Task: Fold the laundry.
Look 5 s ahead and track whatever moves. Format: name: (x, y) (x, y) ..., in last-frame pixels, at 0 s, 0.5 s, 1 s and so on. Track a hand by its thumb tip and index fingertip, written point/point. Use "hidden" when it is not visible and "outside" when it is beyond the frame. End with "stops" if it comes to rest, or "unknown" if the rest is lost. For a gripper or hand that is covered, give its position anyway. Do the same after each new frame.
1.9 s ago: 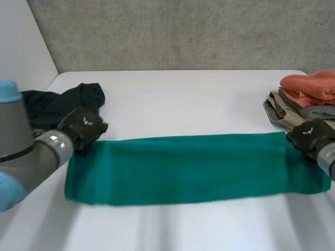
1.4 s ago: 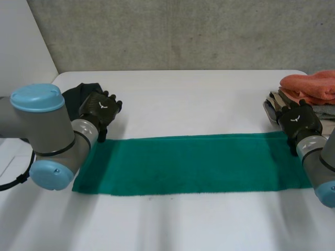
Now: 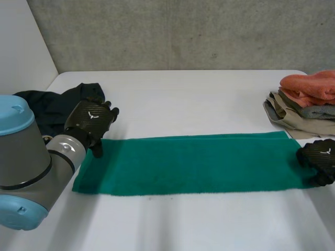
green towel: (194, 164) (232, 170) (213, 172) (195, 173) (180, 175) (172, 178) (170, 178) (170, 178) (170, 178) (190, 144) (242, 57)
left robot hand: (98, 155) (96, 151) (119, 159) (142, 166) (143, 165) (108, 153) (144, 147) (146, 155) (158, 155) (165, 148) (157, 123)
right robot hand: (311, 182)/(298, 154) outside outside outside (215, 200)/(194, 161) (157, 193)/(144, 172) (195, 166)/(174, 108) (201, 177)/(177, 122) (195, 205)/(167, 156) (209, 176)/(184, 132) (264, 71)/(247, 40)

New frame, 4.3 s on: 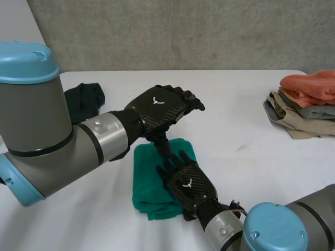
green towel: (170, 178) (221, 92) (273, 35) (314, 83) stops
dark navy shorts: (54, 113) (54, 113) (54, 113) (54, 113) (54, 113) (61, 115) (97, 128) (132, 140) (153, 150) (162, 144) (176, 134)
left robot hand: (168, 157) (160, 133) (155, 119) (163, 140) (164, 127) (144, 82) (166, 97) (188, 111) (148, 119) (93, 130) (93, 148)
right robot hand: (187, 218)/(159, 169) (242, 113)/(222, 77) (285, 29)/(272, 3) outside outside (319, 59)/(329, 28) (300, 100)/(300, 61) (280, 140)/(271, 95) (252, 167)/(235, 119) (232, 139)/(220, 97) (234, 110)/(226, 72)

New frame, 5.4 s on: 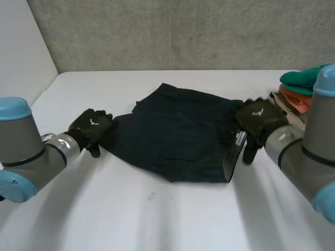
dark navy shorts: (176, 134) (184, 131) (190, 142) (195, 152) (198, 162) (199, 165) (189, 107) (183, 100) (181, 120) (176, 121) (189, 182)
left robot hand: (96, 155) (116, 151) (97, 129) (99, 135) (132, 183) (147, 197) hidden (104, 48) (110, 79) (121, 130) (129, 241)
right robot hand: (247, 162)/(237, 115) (213, 176)/(199, 148) (248, 121)/(235, 98) (268, 93)/(255, 74) (264, 107)/(250, 90) (266, 112)/(254, 93) outside (263, 63)/(252, 46) (254, 84)/(245, 65) (240, 119)/(234, 96) (269, 194)/(255, 174)

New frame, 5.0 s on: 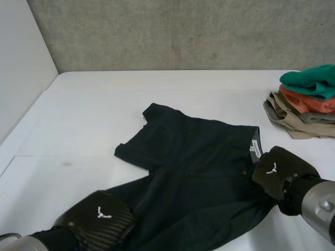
green towel: (312, 82) (312, 82) (312, 82) (312, 82) (312, 82) (312, 82) (312, 82) (312, 82) (312, 82) (311, 87) (310, 93)
dark navy shorts: (189, 183) (187, 147) (192, 140) (196, 143) (199, 146) (192, 158) (196, 159) (195, 158) (194, 156) (230, 133) (276, 103)
left robot hand: (128, 246) (136, 126) (143, 107) (140, 115) (133, 121) (168, 130) (169, 170) (185, 132) (198, 133) (197, 132) (192, 126)
right robot hand: (269, 197)/(255, 176) (257, 134)/(246, 115) (261, 142)/(251, 116) (226, 153)/(217, 129) (177, 159)/(169, 139) (221, 148)/(203, 96) (226, 168)/(211, 135) (223, 188)/(202, 143) (219, 188)/(198, 147) outside outside

